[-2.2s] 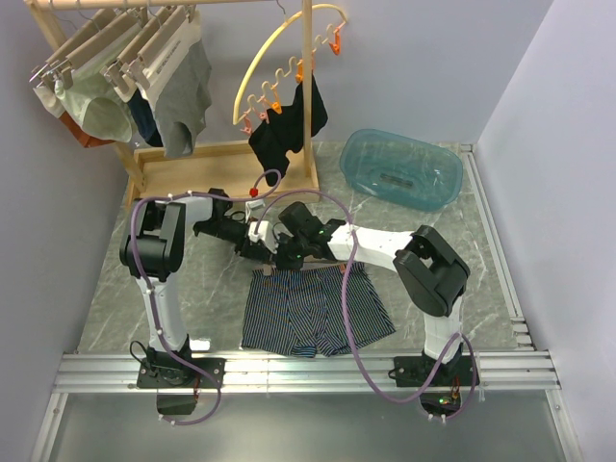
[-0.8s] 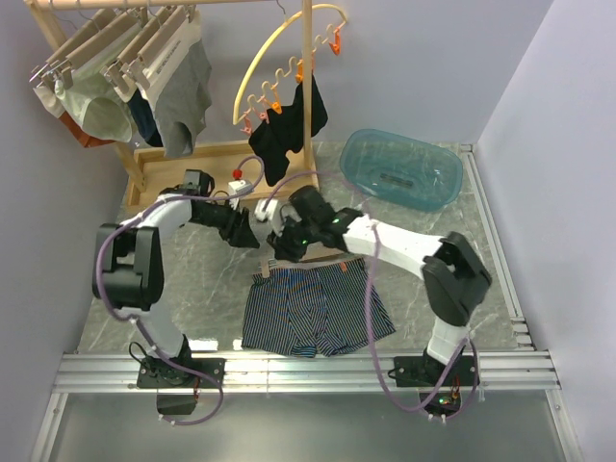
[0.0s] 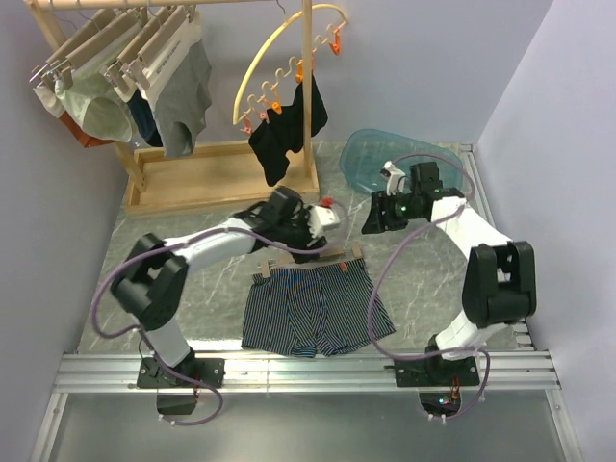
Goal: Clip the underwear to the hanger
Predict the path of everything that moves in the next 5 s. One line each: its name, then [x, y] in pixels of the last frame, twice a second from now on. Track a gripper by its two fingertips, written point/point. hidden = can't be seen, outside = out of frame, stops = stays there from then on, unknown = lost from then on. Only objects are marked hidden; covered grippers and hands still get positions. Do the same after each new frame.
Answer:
robot's left gripper: [312, 239]/[318, 257] [331, 236]/[337, 253] [333, 244]/[337, 257] [336, 248]/[338, 255] [336, 246]/[338, 254] [337, 241]/[340, 249] [337, 241]/[339, 249] [336, 241]/[338, 249] [339, 222]/[346, 240] [341, 240]/[345, 256] [342, 249]/[344, 254]
robot's right gripper: [363, 231]/[375, 229] [368, 229]/[379, 231] [364, 236]/[372, 239] [361, 239]/[365, 241] [355, 238]/[364, 243] [355, 233]/[360, 237] [353, 235]/[357, 239] stops

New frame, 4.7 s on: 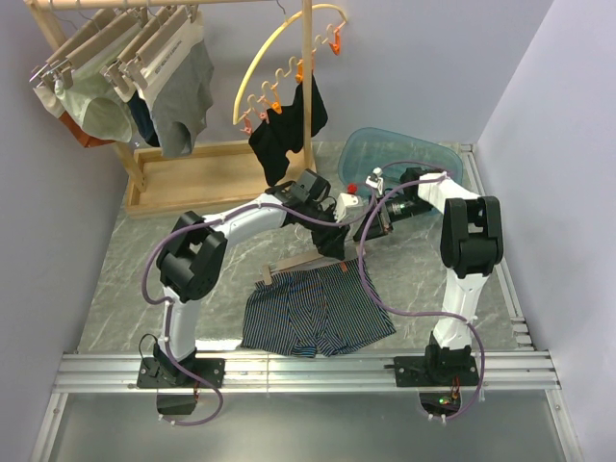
beige clip hanger: [312, 255] [308, 259] [306, 262] [306, 261] [306, 261] [305, 261] [304, 260] [303, 260] [303, 260] [305, 265] [302, 269]
robot's left gripper: [341, 246]/[345, 259] [340, 252]/[342, 257] [336, 253]/[338, 259] [336, 252]/[338, 258] [336, 252]/[338, 258] [335, 251]/[337, 259] [342, 222]/[346, 239] [341, 235]/[343, 246] [346, 239]/[349, 247] [350, 243]/[350, 245] [348, 246]/[348, 246]
robot's right gripper: [354, 239]/[355, 240] [355, 236]/[359, 236] [360, 230]/[362, 230] [356, 237]/[358, 237] [356, 243]/[357, 243] [355, 243]/[355, 243] stops

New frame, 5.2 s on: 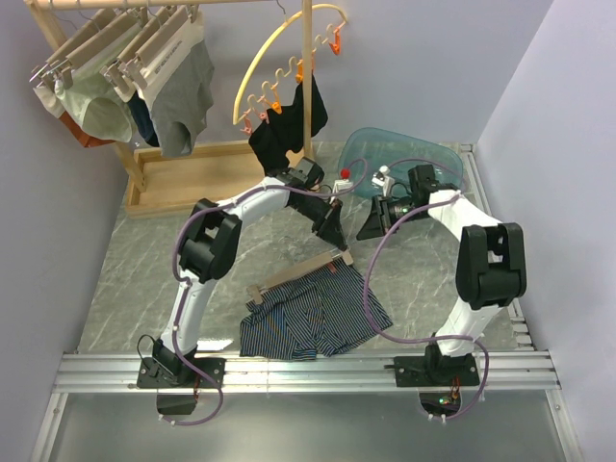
robot's left gripper: [345, 248]/[345, 248] [343, 247]/[343, 247] [342, 246]/[342, 246] [339, 243]/[339, 244] [336, 240]/[336, 240] [335, 238]/[335, 238] [335, 239]/[335, 239] [335, 240]/[335, 240] [336, 241]/[336, 242] [335, 236]/[336, 241] [306, 194]/[313, 207]
robot's right gripper: [357, 237]/[359, 237] [351, 251]/[357, 251] [343, 259]/[345, 259] [345, 250]/[345, 250] [347, 256]/[347, 256] [346, 253]/[346, 253] [347, 252]/[347, 252] [346, 247]/[346, 247] stops

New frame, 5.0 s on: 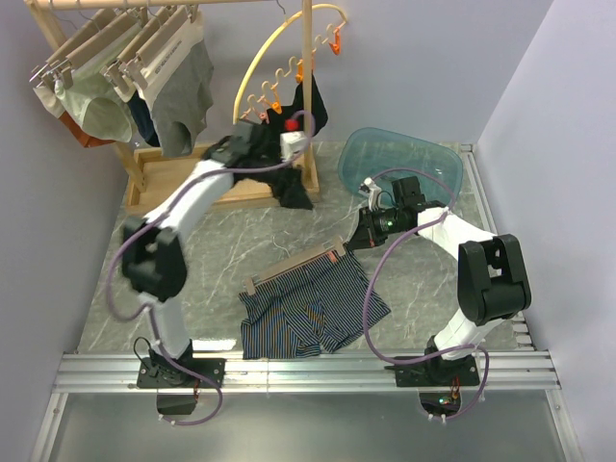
beige clip hanger: [294, 260] [297, 259] [297, 260] [297, 259] [300, 252] [299, 253] [313, 265] stops
robot's left gripper: [306, 194]/[313, 207] [262, 256]/[271, 268] [267, 259]/[273, 270] [272, 271]/[273, 274] [274, 265]/[274, 265] [274, 266]/[274, 266] [284, 272]/[284, 272] [286, 270]/[286, 270] [285, 266]/[285, 272] [288, 271]/[288, 277] [289, 273]/[289, 279]
robot's right gripper: [348, 247]/[348, 247] [351, 245]/[351, 245] [351, 248]/[351, 248] [352, 247]/[352, 247] [354, 248]/[361, 241] [342, 251]/[349, 229] [329, 260]/[328, 238] [332, 265]/[332, 264] stops

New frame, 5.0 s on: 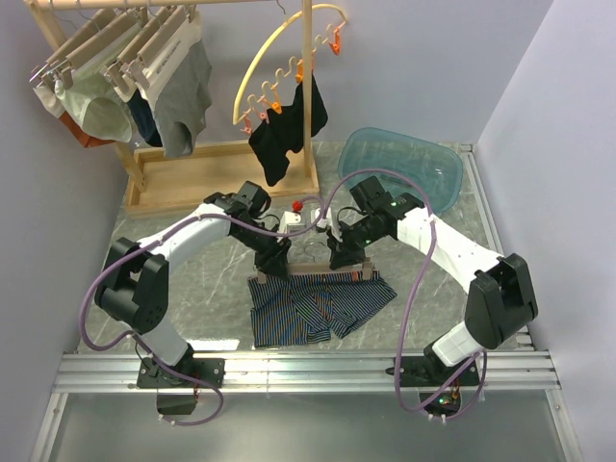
navy striped underwear: [319, 307] [311, 300] [270, 269] [219, 214] [209, 153] [219, 88] [219, 62] [223, 53] [227, 51] [208, 73] [190, 94]
beige clip hanger: [313, 269] [306, 259] [262, 229] [207, 182] [196, 116] [193, 59] [196, 36] [200, 26] [204, 22] [194, 31] [182, 42]
robot's left gripper: [288, 274]/[289, 280] [288, 274]/[288, 276] [250, 244]/[251, 246] [179, 216]/[182, 217] [184, 142]/[187, 143] [188, 80]/[191, 81] [191, 54]/[194, 54] [204, 52]/[207, 52] [202, 49]/[206, 49] [160, 42]/[186, 45] [118, 28]/[166, 35]
robot's right gripper: [331, 265]/[331, 265] [332, 267]/[331, 261] [353, 219]/[365, 194] [362, 212]/[378, 187] [365, 216]/[380, 191] [364, 220]/[380, 197] [362, 225]/[379, 204] [362, 226]/[379, 205] [363, 226]/[380, 205] [365, 227]/[383, 205] [369, 229]/[389, 204]

